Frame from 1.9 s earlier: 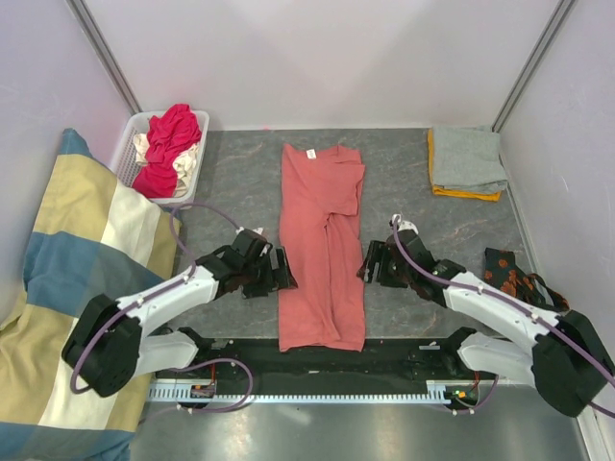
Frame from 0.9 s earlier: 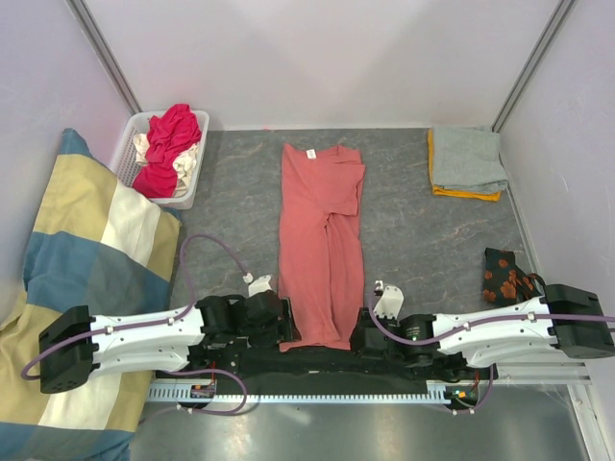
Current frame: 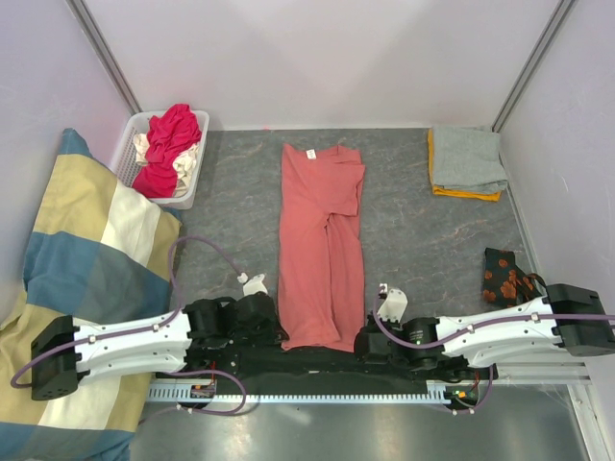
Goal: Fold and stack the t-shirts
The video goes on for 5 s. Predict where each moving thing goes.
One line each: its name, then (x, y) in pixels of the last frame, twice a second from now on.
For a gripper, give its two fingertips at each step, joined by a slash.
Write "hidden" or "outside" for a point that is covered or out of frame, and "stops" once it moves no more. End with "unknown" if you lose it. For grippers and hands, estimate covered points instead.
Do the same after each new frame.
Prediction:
salmon red t-shirt: (322, 249) (322, 252) (323, 247) (324, 227) (325, 218) (326, 219) (326, 217) (327, 211) stops
robot's left gripper: (287, 337)/(287, 337) (283, 337)/(283, 337) (280, 331)/(280, 331) (288, 282)/(288, 282) (288, 240)/(288, 240) (292, 237)/(292, 237) (297, 230)/(297, 230) (282, 220)/(301, 214) (259, 227)/(286, 217) (266, 267)/(293, 258) (280, 269)/(301, 263)
robot's right gripper: (360, 343)/(360, 343) (364, 343)/(364, 343) (365, 337)/(365, 337) (374, 282)/(374, 282) (370, 239)/(370, 239) (357, 229)/(357, 229) (363, 221)/(363, 221) (359, 208)/(375, 209) (374, 209)/(394, 213) (373, 249)/(391, 252) (369, 256)/(383, 258)

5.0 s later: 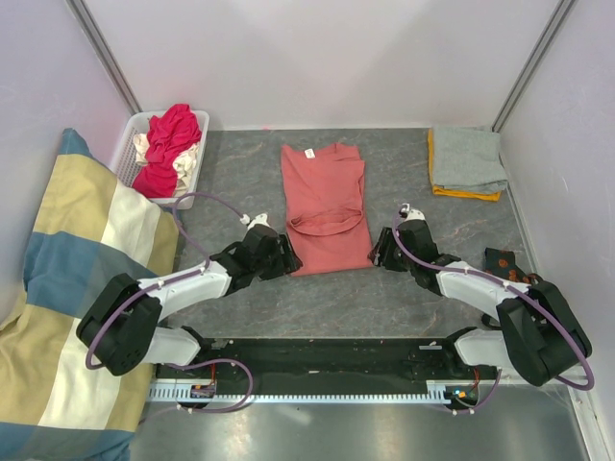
salmon red t-shirt: (327, 210) (327, 210) (327, 210) (327, 211) (329, 225) (323, 250) (319, 262) (317, 257) (316, 246) (316, 238) (318, 235)
robot's left gripper: (280, 269)/(301, 263) (291, 270)/(301, 267) (294, 272)/(300, 270) (298, 272)/(298, 272) (303, 289)/(303, 289) (306, 326)/(306, 326) (314, 341)/(314, 341) (310, 313)/(310, 313) (289, 270)/(289, 270) (289, 251)/(289, 251) (286, 228)/(286, 228)
robot's right gripper: (369, 256)/(383, 258) (366, 259)/(379, 261) (366, 263)/(376, 265) (367, 267)/(367, 267) (365, 280)/(365, 280) (364, 304)/(364, 304) (354, 325)/(354, 325) (349, 302)/(349, 302) (356, 251)/(356, 251) (347, 222)/(347, 222) (341, 195)/(341, 195)

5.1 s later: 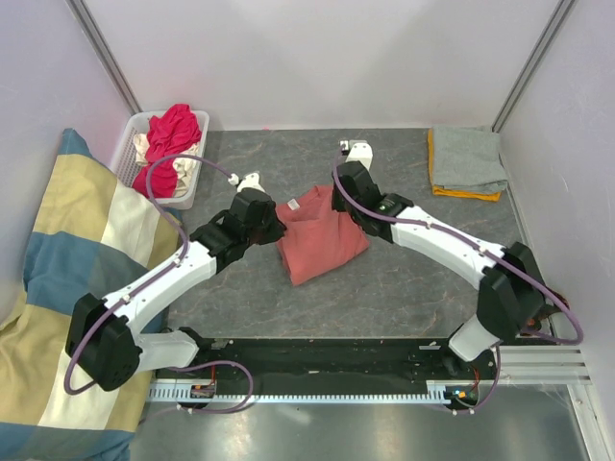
salmon red t-shirt: (319, 234) (317, 227) (318, 222) (318, 221) (316, 224) (308, 234) (309, 235) (309, 235) (309, 235) (321, 229) (336, 224)
robot's left gripper: (284, 227)/(284, 227) (271, 219)/(271, 219) (261, 212)/(273, 206) (241, 216)/(265, 202) (240, 237)/(263, 223) (238, 247)/(262, 233) (238, 250)/(262, 236) stops
robot's right gripper: (339, 192)/(339, 192) (328, 178)/(328, 178) (325, 172)/(341, 173) (357, 193)/(378, 196) (350, 232)/(367, 234) (330, 269)/(347, 268) (349, 221)/(371, 221) (344, 212)/(356, 211) (343, 214)/(347, 213) (350, 194)/(350, 194) (372, 210)/(372, 210)

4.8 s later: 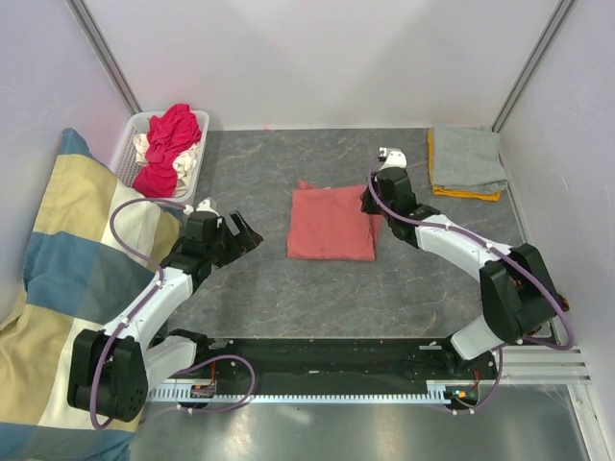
salmon red t-shirt: (334, 223) (337, 227) (352, 235) (366, 250) (368, 252) (370, 253) (367, 254) (351, 263) (330, 276) (309, 288) (307, 289)
robot's left gripper: (236, 252)/(261, 238) (237, 253)/(261, 238) (237, 256)/(261, 242) (239, 257)/(263, 243) (239, 258)/(264, 244) (240, 256)/(264, 243) (240, 258)/(264, 244) (240, 259)/(264, 245) (240, 262)/(264, 249) stops
robot's right gripper: (364, 196)/(364, 196) (380, 215)/(380, 215) (400, 243)/(400, 243) (389, 282)/(393, 284) (397, 235)/(421, 244) (400, 227)/(422, 234) (395, 246)/(415, 252) (363, 251)/(384, 255) (338, 280)/(362, 283) (345, 270)/(368, 271) (333, 285)/(353, 286)

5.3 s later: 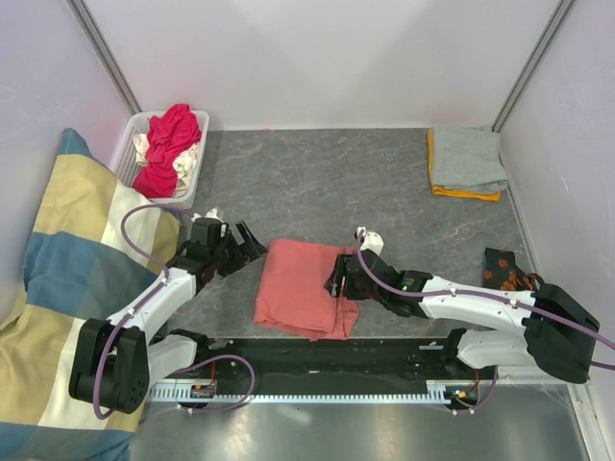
salmon red t-shirt: (307, 289) (307, 289) (308, 287) (321, 288) stops
robot's left gripper: (242, 264)/(266, 251) (242, 266)/(266, 252) (242, 268)/(266, 254) (242, 269)/(266, 255) (244, 270)/(268, 257) (249, 270)/(273, 258) (249, 270)/(273, 258) (251, 270)/(275, 258) (282, 271)/(307, 266) (271, 256)/(299, 253) (290, 259)/(321, 267)
robot's right gripper: (326, 286)/(345, 286) (325, 295)/(332, 295) (326, 269)/(326, 269) (354, 284)/(354, 284) (362, 294)/(382, 296) (337, 280)/(358, 279) (344, 310)/(362, 311) (336, 300)/(356, 301) (353, 292)/(374, 295) (362, 296)/(385, 302) (393, 265)/(416, 277)

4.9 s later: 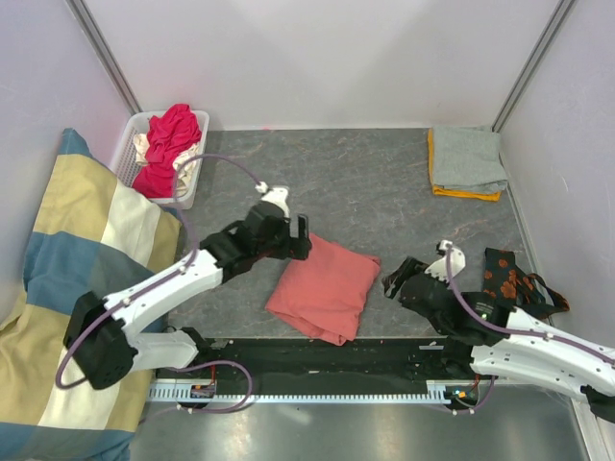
robot's left gripper: (279, 242)/(310, 246) (315, 279)/(345, 297) (340, 305)/(366, 329) (342, 307)/(368, 331) (338, 313)/(351, 323) (337, 317)/(338, 317) (341, 305)/(341, 306) (341, 301)/(341, 301) (334, 297)/(335, 298) (337, 297)/(338, 298) (341, 297)/(341, 297)
robot's right gripper: (384, 280)/(407, 290) (412, 256)/(434, 269) (423, 261)/(445, 275) (427, 262)/(449, 277) (428, 263)/(450, 278) (424, 267)/(446, 281) (394, 274)/(414, 291) (375, 272)/(389, 293) (355, 267)/(365, 290) (354, 272)/(362, 296) (363, 274)/(369, 298)

